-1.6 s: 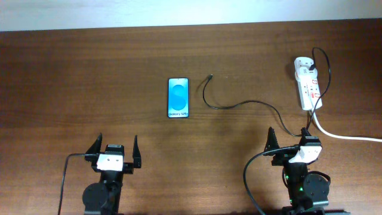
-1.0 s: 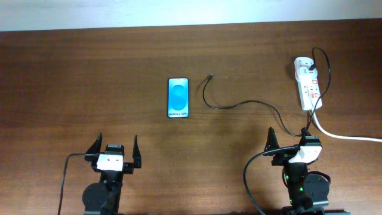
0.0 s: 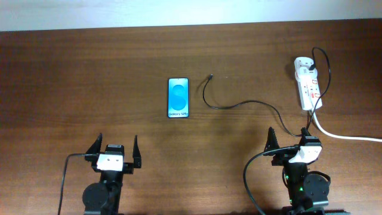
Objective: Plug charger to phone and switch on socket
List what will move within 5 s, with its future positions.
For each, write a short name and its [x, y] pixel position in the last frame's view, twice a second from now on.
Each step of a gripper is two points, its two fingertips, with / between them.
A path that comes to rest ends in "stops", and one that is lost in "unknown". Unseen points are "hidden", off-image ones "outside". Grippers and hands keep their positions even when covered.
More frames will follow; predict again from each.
blue-screen Galaxy smartphone: [178, 97] [178, 97] [178, 97] [178, 97] [178, 97] [178, 97] [178, 97] [180, 95] [180, 92] [171, 80] [173, 78]
robot's left gripper: [101, 136]/[134, 137] [101, 131]/[135, 134] [116, 87]/[148, 97] [151, 57]/[176, 64] [173, 66]/[198, 72] [166, 93]/[189, 91] [168, 98]/[191, 98] [170, 99]/[191, 97] [173, 94]/[192, 93] [161, 79]/[181, 75] [159, 82]/[176, 70]

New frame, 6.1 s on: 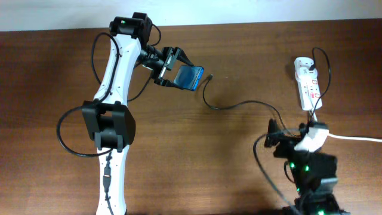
blue-screen Galaxy smartphone: [183, 76] [181, 79] [180, 83] [183, 90] [188, 97] [231, 64] [227, 31] [218, 27] [211, 28] [190, 30] [162, 51]
robot's left gripper: [184, 86]/[192, 66] [184, 85]/[193, 64] [182, 84]/[189, 63] [177, 99]/[187, 81] [185, 101]/[196, 84] [194, 60]/[194, 60] [199, 47]/[199, 37] [217, 32]/[221, 21] [218, 23]/[220, 20] [180, 20]/[180, 19] [166, 43]/[166, 42]
robot's right gripper: [272, 121]/[300, 125] [274, 75]/[297, 85] [241, 75]/[258, 83] [190, 92]/[202, 96] [192, 90]/[195, 91] [238, 57]/[238, 57] [230, 27]/[230, 27] [224, 29]/[224, 30] [222, 31]/[222, 31] [235, 46]/[244, 64] [212, 79]/[218, 86]

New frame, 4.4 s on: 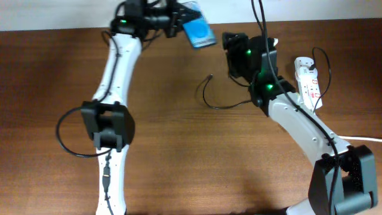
blue-screen Galaxy smartphone: [197, 25] [162, 51] [162, 53] [167, 51] [171, 50] [177, 47] [183, 44] [190, 43] [194, 45] stops
black charging cable: [271, 106] [271, 106] [271, 106] [278, 108] [284, 110] [277, 110] [267, 109] [261, 109] stops
robot's left gripper: [200, 16]/[200, 15] [166, 42]/[167, 42] [166, 45]/[166, 44] [167, 45]/[167, 44] [173, 37]/[173, 37] [195, 42]/[195, 42] [195, 37]/[195, 37] [196, 32]/[196, 32] [203, 35]/[203, 34] stops
robot's right gripper: [225, 35]/[229, 53] [215, 74]/[223, 82] [203, 79]/[207, 84] [205, 82]/[206, 82] [234, 76]/[234, 76] [212, 97]/[212, 97] [190, 92]/[190, 92] [191, 87]/[191, 87] [192, 86]/[192, 86] stops

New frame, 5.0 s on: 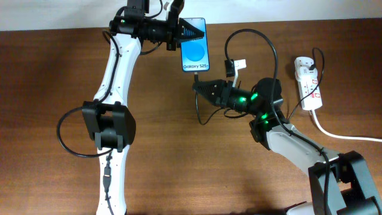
blue-screen Galaxy smartphone: [195, 45] [194, 45] [194, 45] [194, 45] [196, 45] [197, 46] [197, 46] [196, 45] [199, 46] [191, 52] [179, 86]
black charging cable: [263, 109] [263, 109] [263, 109] [263, 109] [263, 109] [263, 109] [263, 109] [264, 109] [264, 109] [262, 110] [258, 115]
robot's left gripper: [202, 35]/[203, 34] [203, 35]/[203, 34] [202, 35]/[203, 34] [203, 35]/[203, 34] [204, 35]/[204, 35] [205, 36]/[205, 35] [206, 36]/[207, 35] [206, 36]/[206, 35] [209, 37]/[209, 36] [198, 37]/[198, 36] [184, 80]/[184, 80]
robot's right gripper: [194, 86]/[194, 86] [194, 86]/[194, 86] [194, 86]/[194, 86] [194, 86]/[194, 86] [195, 86]/[195, 86] [196, 86]/[196, 86] [196, 86]/[196, 86] [197, 85]/[197, 85] [200, 84]/[200, 84] [203, 86]/[207, 89] [230, 83]/[246, 88]

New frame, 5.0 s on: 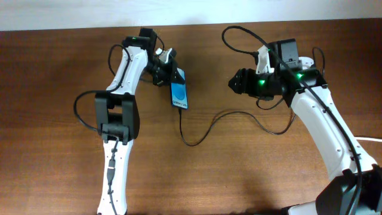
robot's left gripper: [184, 82]/[184, 81] [179, 88]/[187, 84] [141, 61]/[152, 60] [117, 42]/[150, 41] stops
robot's right gripper: [230, 83]/[247, 88] [233, 86]/[252, 90] [262, 72]/[280, 77] [349, 72]/[362, 86] [323, 76]/[336, 88] [322, 79]/[335, 90] [314, 81]/[328, 91] [316, 80]/[329, 91] [315, 81]/[329, 92] [314, 81]/[331, 94] [352, 53]/outside

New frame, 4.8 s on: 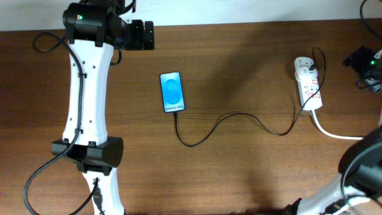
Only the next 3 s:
robot's left gripper: [117, 42]/[150, 41] [117, 43]/[150, 41] [117, 43]/[150, 41] [117, 43]/[150, 41] [121, 44]/[153, 42] [115, 96]/[148, 104] [107, 132]/[141, 137]
robot's right gripper: [346, 61]/[365, 78] [331, 129]/[381, 136] [279, 121]/[315, 115] [272, 130]/[304, 127] stops

